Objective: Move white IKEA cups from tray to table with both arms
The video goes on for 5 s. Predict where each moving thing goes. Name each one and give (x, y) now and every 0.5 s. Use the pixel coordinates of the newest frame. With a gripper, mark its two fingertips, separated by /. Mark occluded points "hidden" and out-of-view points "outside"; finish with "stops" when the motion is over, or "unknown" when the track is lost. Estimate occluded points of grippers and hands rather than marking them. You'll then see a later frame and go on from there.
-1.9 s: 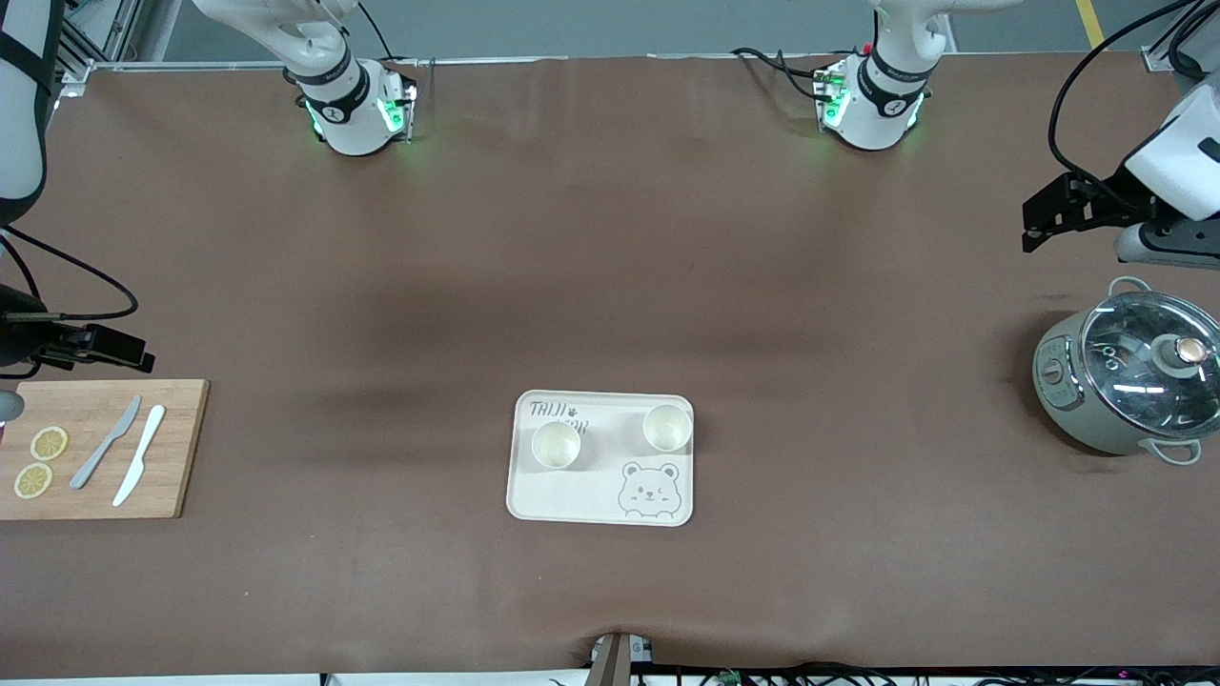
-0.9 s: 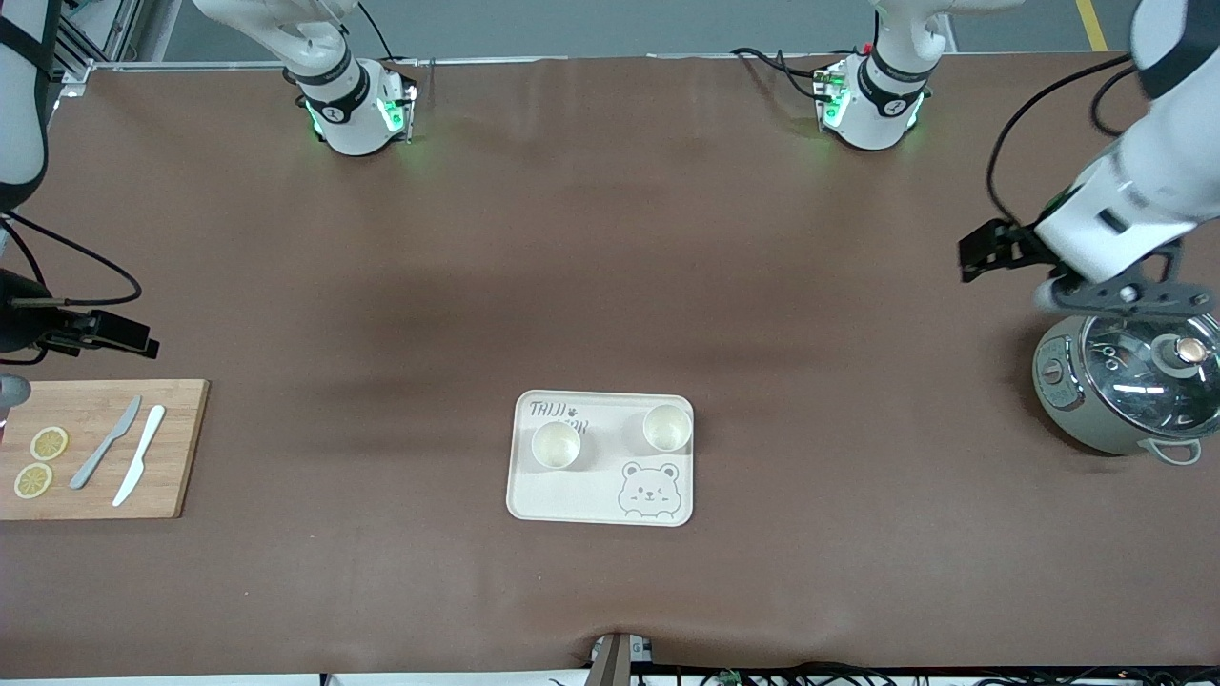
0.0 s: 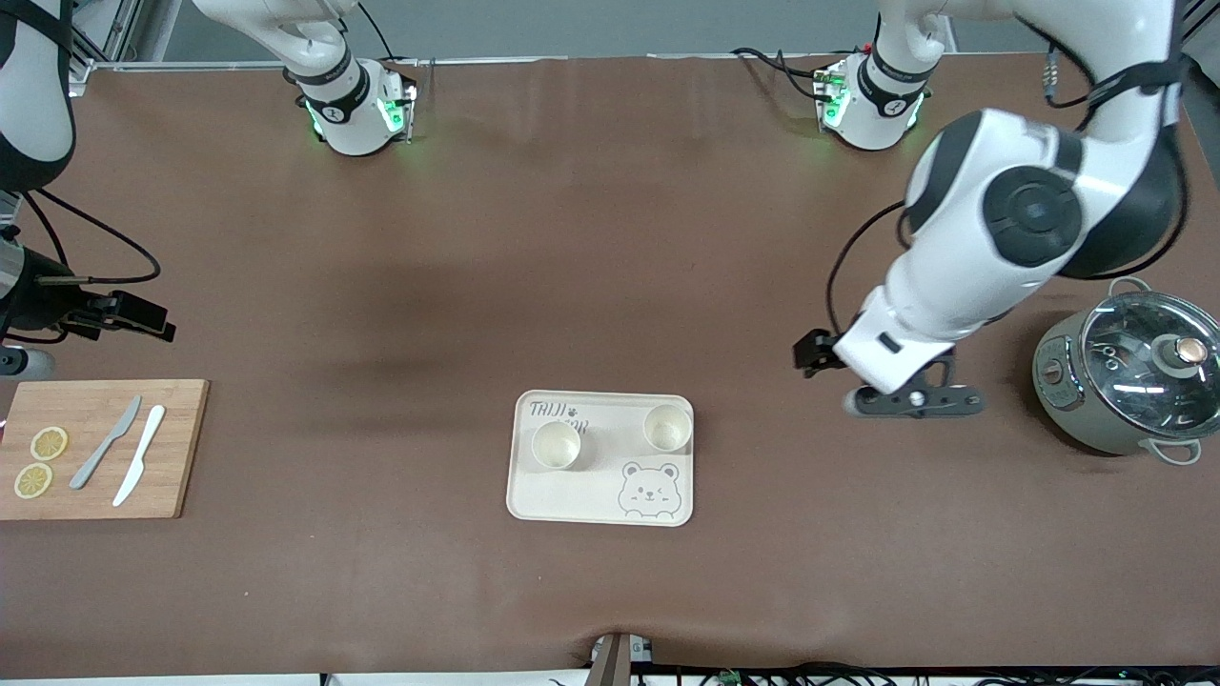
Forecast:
white cup: (667, 427) (667, 427) (667, 427) (667, 427) (667, 427) (667, 427) (667, 427) (667, 427) (668, 427) (671, 429) (723, 417)
robot's left gripper: (805, 372)/(875, 373) (735, 400)/(798, 402) (706, 418)/(765, 420) (682, 436)/(739, 438) (676, 438)/(732, 441) (665, 444)/(719, 445) (660, 441)/(713, 441) (663, 438)/(711, 438) (681, 439)/(690, 439) (685, 440)/(687, 440) (718, 430)/(720, 429)
robot's right gripper: (104, 334)/(172, 335) (126, 334)/(193, 336) (161, 333)/(226, 341) (210, 333)/(273, 347) (288, 333)/(351, 346) (361, 356)/(424, 363) (422, 385)/(483, 389) (464, 410)/(522, 411) (474, 416)/(531, 418) (488, 430)/(543, 430) (497, 434)/(550, 434)

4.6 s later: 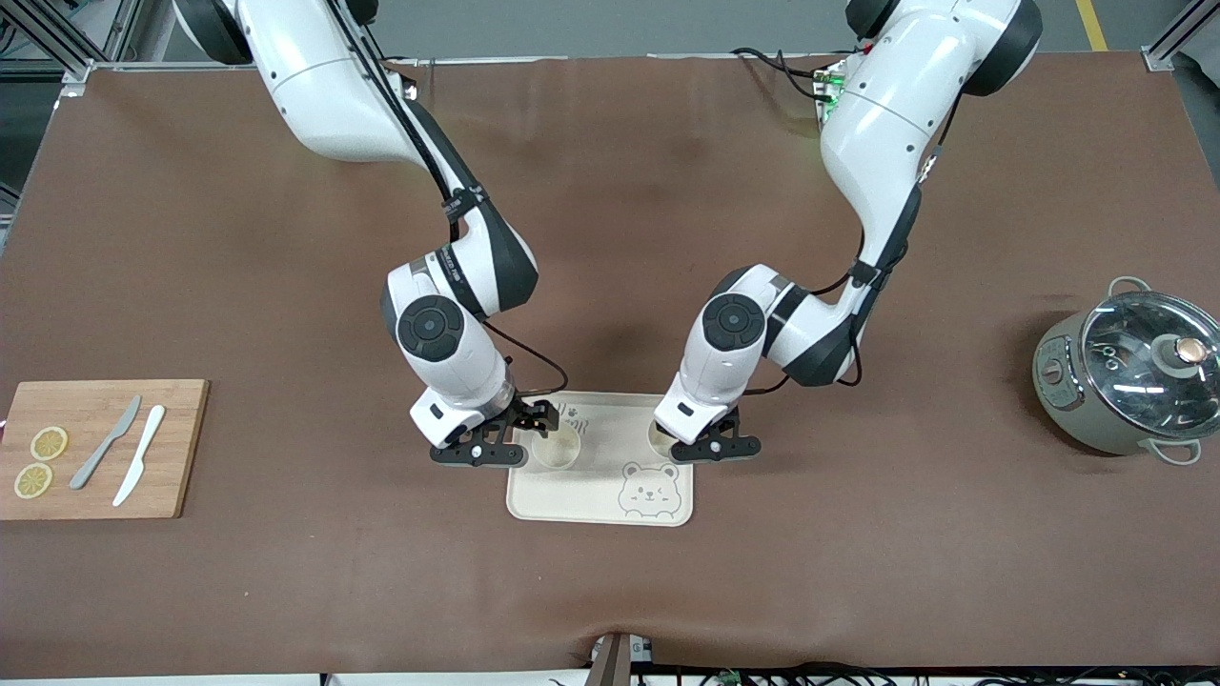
white cup: (557, 444) (557, 444) (557, 444) (557, 444) (557, 444) (557, 444) (556, 444) (554, 444) (530, 439) (444, 423) (359, 406)
white cup: (671, 429) (731, 415) (791, 400) (850, 386) (877, 370) (884, 353) (890, 344) (901, 340) stops
robot's left gripper: (686, 440)/(688, 440) (726, 427)/(728, 427) (800, 407)/(802, 407) (867, 393)/(869, 393) (898, 378)/(900, 378) (900, 362)/(901, 363) (913, 347)/(915, 348) stops
robot's right gripper: (489, 431)/(543, 432) (497, 435)/(550, 435) (500, 439)/(553, 439) (507, 441)/(559, 440) (514, 440)/(565, 439) (522, 443)/(558, 442) (537, 446)/(541, 446) (538, 447)/(540, 447) (535, 446)/(537, 446) (438, 426)/(440, 426) (342, 413)/(344, 413)

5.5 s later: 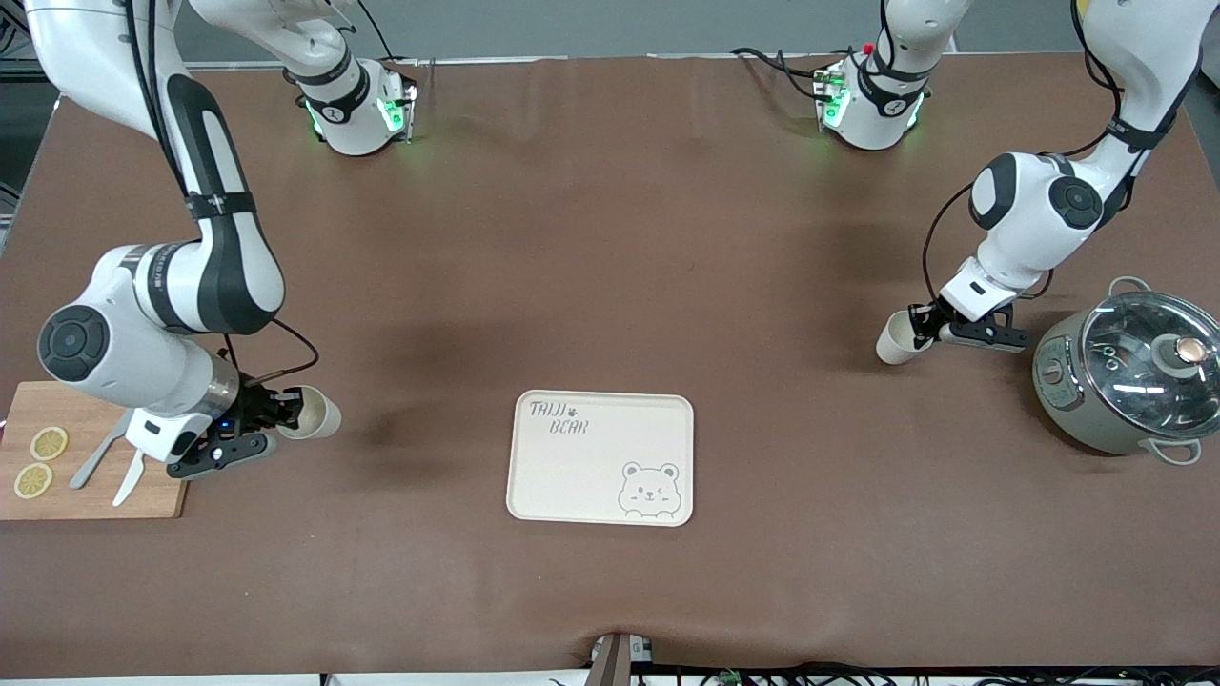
white cup: (309, 414) (315, 427) (324, 436) stops
robot's left gripper: (917, 346)/(920, 346) (904, 343)/(938, 348) (908, 343)/(956, 350) (940, 355)/(995, 359) (947, 363)/(1008, 363) (946, 363)/(1010, 361) (955, 351)/(1024, 347) (1004, 301)/(1079, 299) (1032, 254)/(1111, 254) (1018, 237)/(1099, 240) (1003, 253)/(1084, 257)
robot's right gripper: (291, 424)/(293, 423) (298, 437)/(300, 437) (312, 447)/(314, 446) (314, 449)/(316, 448) (313, 451)/(321, 449) (287, 457)/(331, 443) (265, 457)/(318, 440) (232, 449)/(289, 432) (191, 404)/(253, 393) (164, 371)/(228, 371) (119, 353)/(191, 354)

